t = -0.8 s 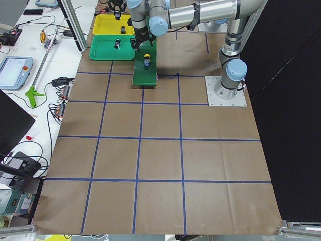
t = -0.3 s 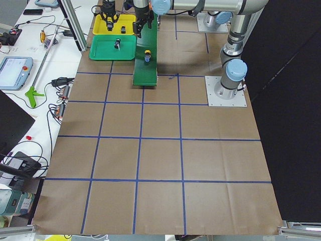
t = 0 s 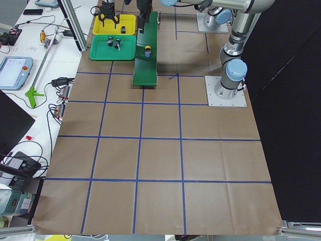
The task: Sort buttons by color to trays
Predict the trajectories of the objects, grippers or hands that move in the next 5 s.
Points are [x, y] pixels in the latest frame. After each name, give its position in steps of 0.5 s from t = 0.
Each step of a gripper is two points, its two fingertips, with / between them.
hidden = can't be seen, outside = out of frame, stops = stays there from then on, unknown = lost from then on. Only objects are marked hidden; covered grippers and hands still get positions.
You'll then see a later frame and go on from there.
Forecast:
yellow-capped push button: [147, 51] [148, 47] [148, 43] [148, 39] [148, 34] hidden hidden hidden hidden hidden hidden
robot's right gripper: [114, 31]/[106, 29] [125, 20]/[113, 19] [144, 9]/[133, 11] [155, 12]/[144, 13] [157, 23]/[146, 23] [155, 28]/[144, 27] [155, 27]/[144, 26] [154, 23]/[146, 23] [152, 20]/[147, 20] [148, 12]/[143, 11] [135, 1]/[129, 0]

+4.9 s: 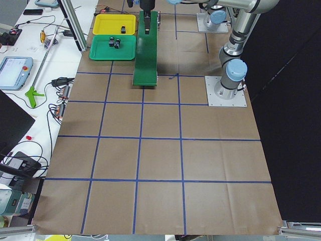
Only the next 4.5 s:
yellow-capped push button: hidden hidden [113, 18] [113, 22] [114, 26] stops
robot's right gripper: [139, 2]/[134, 1] [122, 5]/[117, 4] [117, 19]/[112, 18] [119, 18]/[109, 17] [126, 5]/[116, 3] outside outside outside stops

